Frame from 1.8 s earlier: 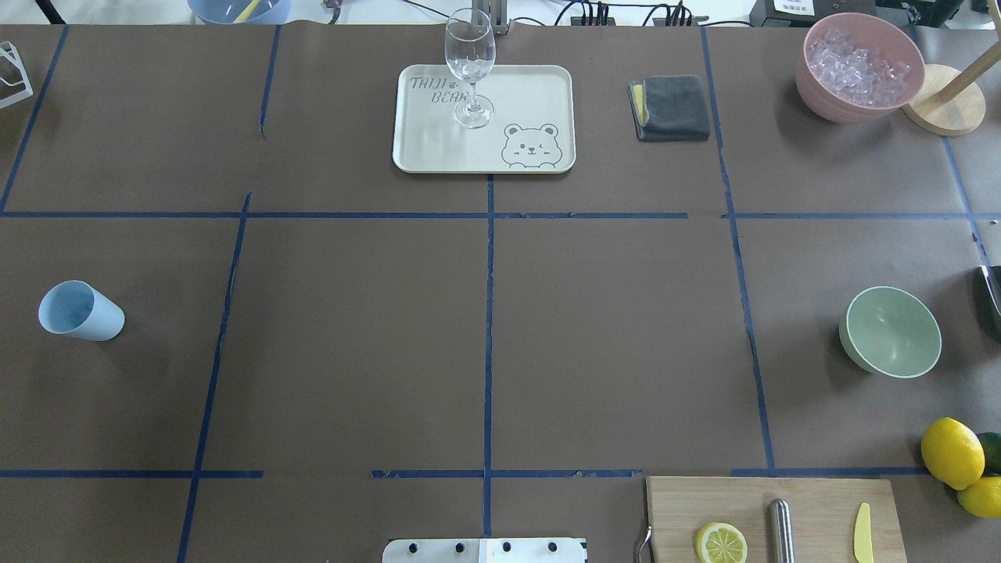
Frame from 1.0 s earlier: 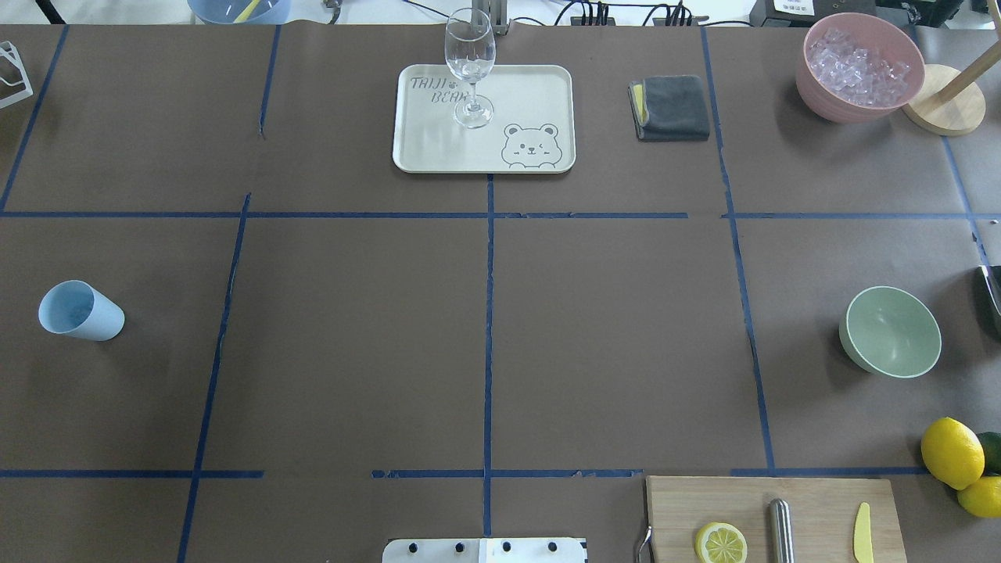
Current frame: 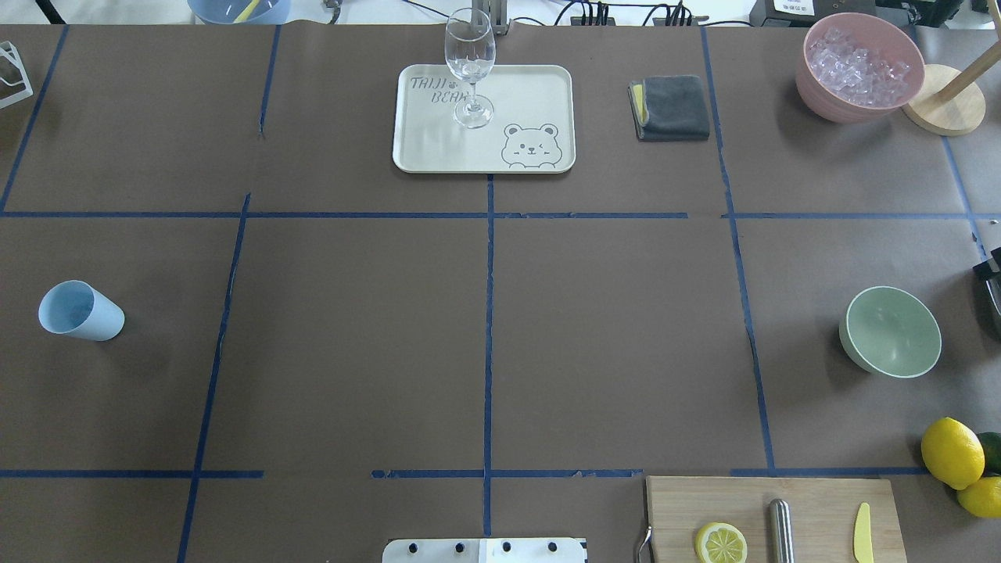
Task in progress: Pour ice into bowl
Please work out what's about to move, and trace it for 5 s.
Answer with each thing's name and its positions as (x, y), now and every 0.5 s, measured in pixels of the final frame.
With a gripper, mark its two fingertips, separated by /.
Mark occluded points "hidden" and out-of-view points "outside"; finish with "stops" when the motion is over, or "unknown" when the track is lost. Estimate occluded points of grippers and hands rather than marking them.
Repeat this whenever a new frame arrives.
green bowl: (890, 332) (890, 332) (890, 332) (890, 332) (842, 327) (702, 316) (562, 306) (458, 316) (410, 319) stops
robot's right gripper: (986, 272)/outside (912, 296)/(964, 291) (895, 324)/(946, 321) (902, 329)/(940, 327) (909, 325)/(912, 325) (810, 295)/(813, 295) (613, 307)/(616, 308) (478, 339)/(481, 340) (442, 338)/(446, 339) (414, 277)/(462, 301) (474, 250)/(529, 283)

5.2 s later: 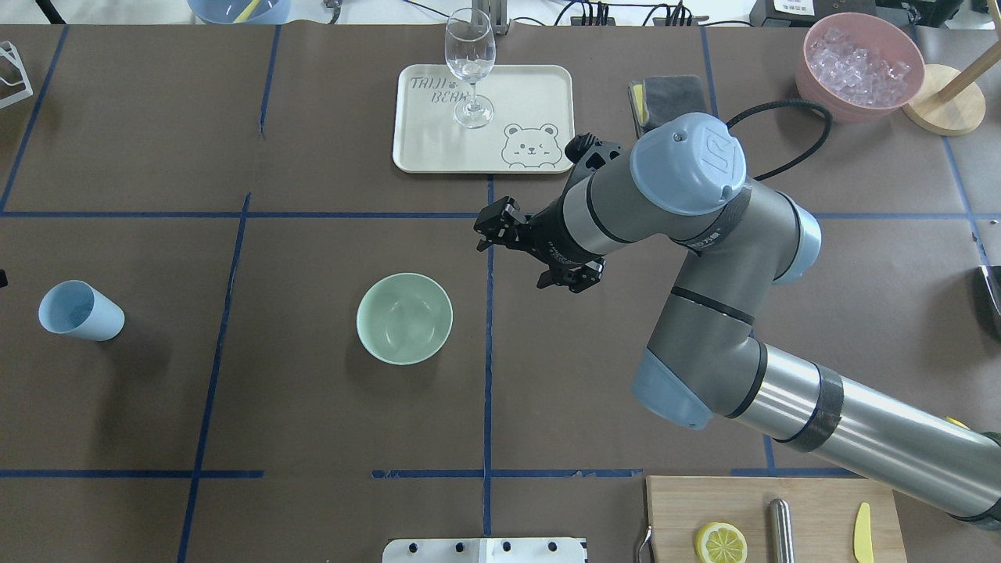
light blue cup: (81, 311) (81, 311) (81, 311) (81, 311) (81, 311) (81, 311) (81, 309) (79, 304) (89, 292) (135, 261) (244, 249)
clear ice cubes: hidden hidden hidden hidden hidden hidden hidden hidden hidden (139, 267) (242, 254)
robot's left gripper: outside/(13, 280) outside/(57, 307) (16, 330)/(74, 341) (33, 343)/(90, 350) (52, 338)/(109, 344) (49, 331)/(107, 335) (55, 315)/(113, 318) (68, 300)/(124, 301) (77, 285)/(125, 287) (124, 251)/(171, 258) (219, 226)/(267, 245)
robot's right gripper: (485, 247)/(540, 280) (495, 245)/(549, 278) (497, 244)/(551, 277) (573, 199)/(626, 237) (620, 191)/(673, 228) (625, 194)/(678, 230) (627, 197)/(680, 233) stops

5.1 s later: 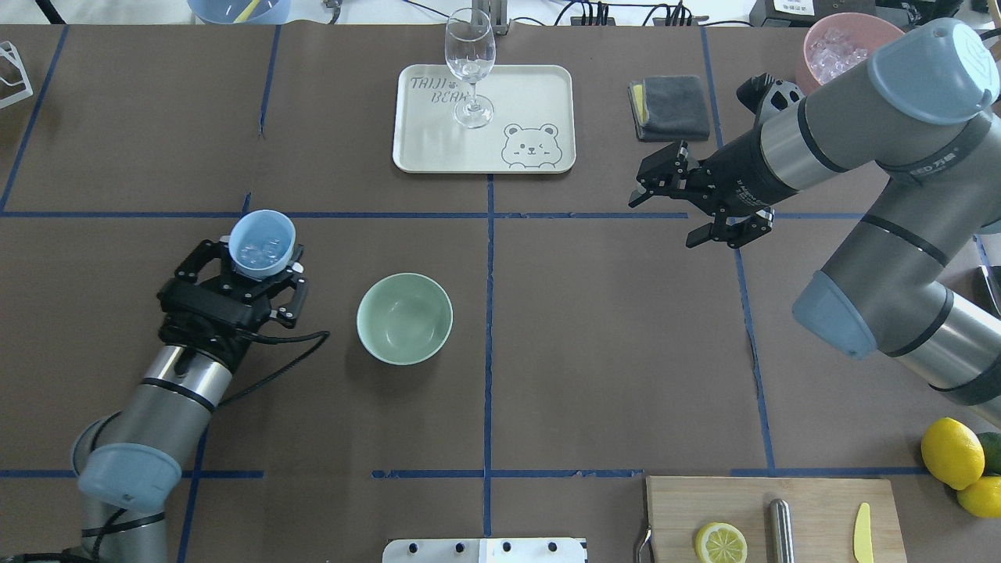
light blue cup: (264, 247) (303, 265) (341, 283) (341, 282) (341, 285) (337, 292) (290, 296) (251, 287) (148, 287) (63, 283) (43, 270)
clear ice cubes: (263, 252) hidden hidden (393, 305) (407, 322) stops
robot's left gripper: (245, 227)/(292, 246) (340, 243)/(379, 272) (346, 249)/(354, 284) (352, 251)/(336, 283) (356, 253)/(334, 285) (347, 256)/(337, 293) (294, 275)/(314, 314) (213, 274)/(257, 302) (126, 280)/(172, 301) (27, 263)/(77, 277) (33, 256)/(81, 258)
robot's right gripper: (632, 203)/(684, 239) (659, 211)/(710, 247) (664, 216)/(715, 251) (659, 215)/(710, 250) (656, 213)/(706, 248) (616, 213)/(668, 247) (601, 212)/(653, 246) (599, 210)/(651, 245) stops

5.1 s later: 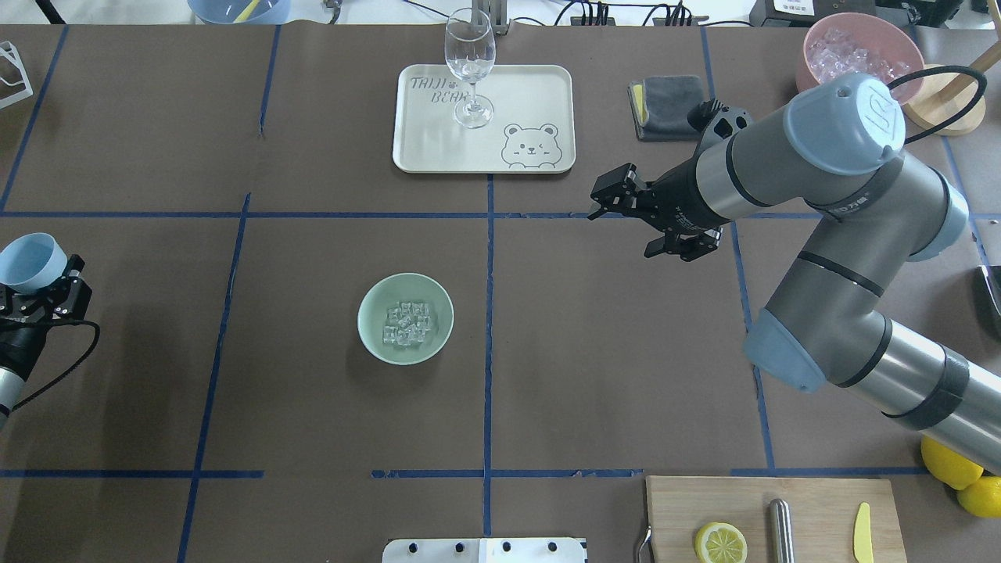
light blue cup: (39, 267) (56, 282) (74, 296) (78, 309) (76, 318) (72, 324) stops
robot's left gripper: (33, 257)/(80, 258) (46, 268)/(90, 267) (70, 287)/(113, 287) (78, 302)/(123, 303) (55, 311)/(116, 318) (54, 341)/(109, 363) (20, 370)/(68, 408) outside/(16, 438) outside/(2, 405) outside/(12, 398) outside/(14, 396)
robot's right gripper: (593, 215)/(645, 249) (592, 215)/(644, 249) (591, 219)/(643, 252) (590, 220)/(642, 253) (589, 219)/(641, 253) (588, 220)/(640, 255) (581, 231)/(633, 265) (541, 280)/(596, 311) (480, 330)/(536, 357) (430, 327)/(485, 350) (431, 333)/(472, 345)

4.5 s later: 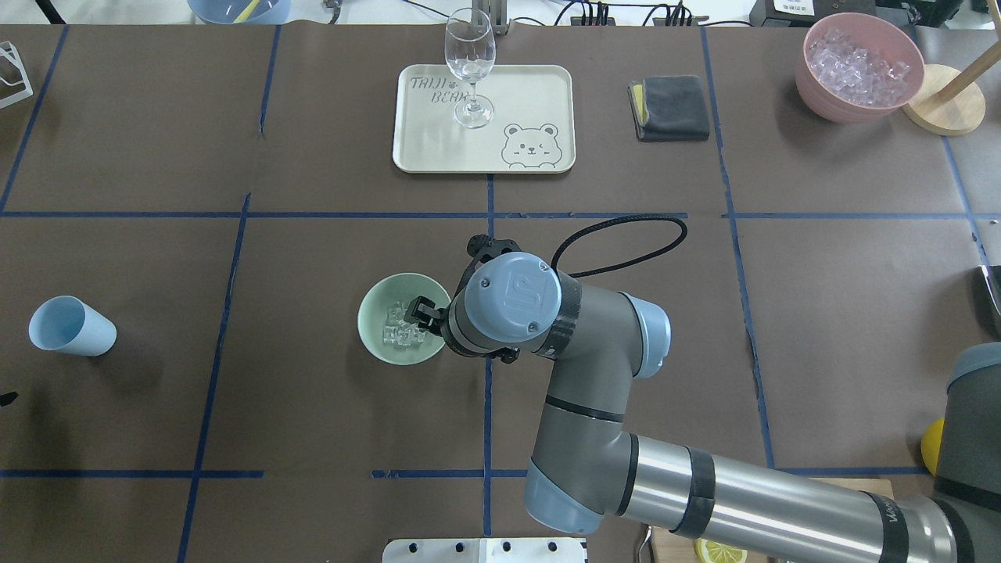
green bowl: (405, 319) (405, 319) (443, 302) (555, 287) (689, 288) (824, 296) (837, 298) stops
clear ice cubes: (407, 322) (407, 322) (443, 311) (550, 299) (678, 300) (809, 307) (822, 309) stops
robot's left gripper: outside/(12, 398) outside/(14, 396) outside/(12, 396) outside/(12, 396) outside/(15, 396) outside/(17, 396) outside outside outside outside outside
robot's right gripper: (429, 327)/(485, 349) (432, 333)/(471, 345) (471, 323)/(474, 324) (614, 294)/(617, 294) (806, 278)/(809, 278) (869, 293)/(871, 293) (869, 295)/(872, 295) (861, 271)/(890, 269) (945, 208)/(997, 219) outside outside

